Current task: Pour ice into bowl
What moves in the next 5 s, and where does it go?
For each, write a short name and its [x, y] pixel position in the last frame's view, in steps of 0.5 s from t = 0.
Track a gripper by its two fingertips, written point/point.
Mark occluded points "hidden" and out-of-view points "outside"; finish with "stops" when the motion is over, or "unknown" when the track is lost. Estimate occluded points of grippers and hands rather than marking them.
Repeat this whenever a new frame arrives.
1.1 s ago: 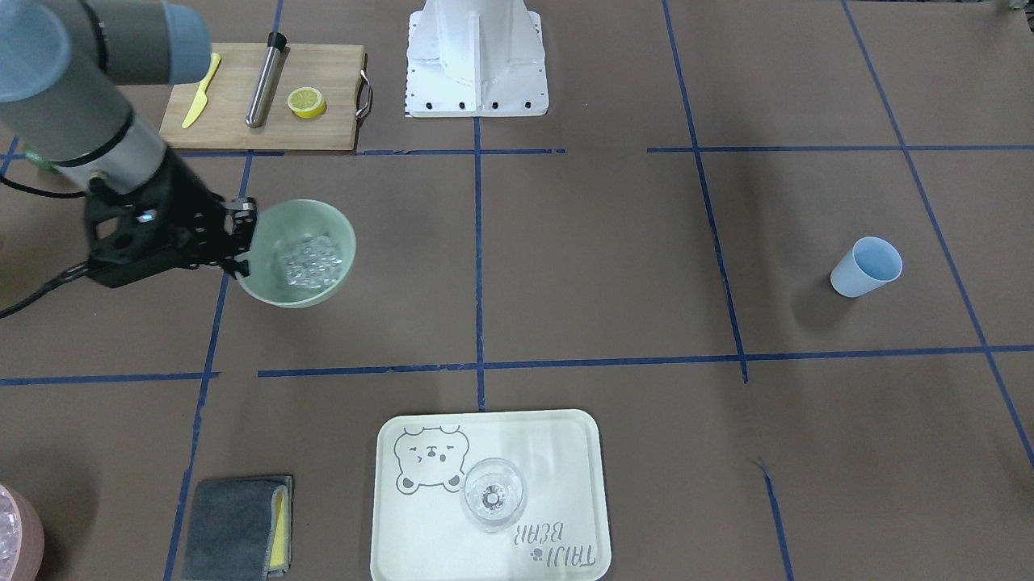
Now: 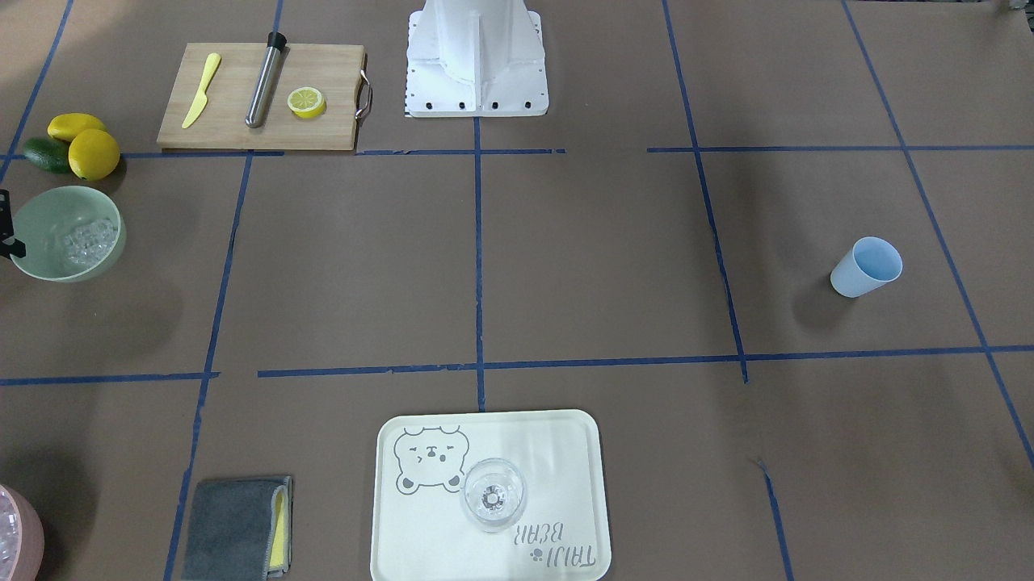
green bowl with ice: [66, 234] [91, 252] [115, 268] stops
robot's right gripper: [23, 257]/[20, 258] [54, 283]/[51, 284] [80, 284]/[72, 287] [65, 285]/[20, 301] outside outside outside outside outside outside outside

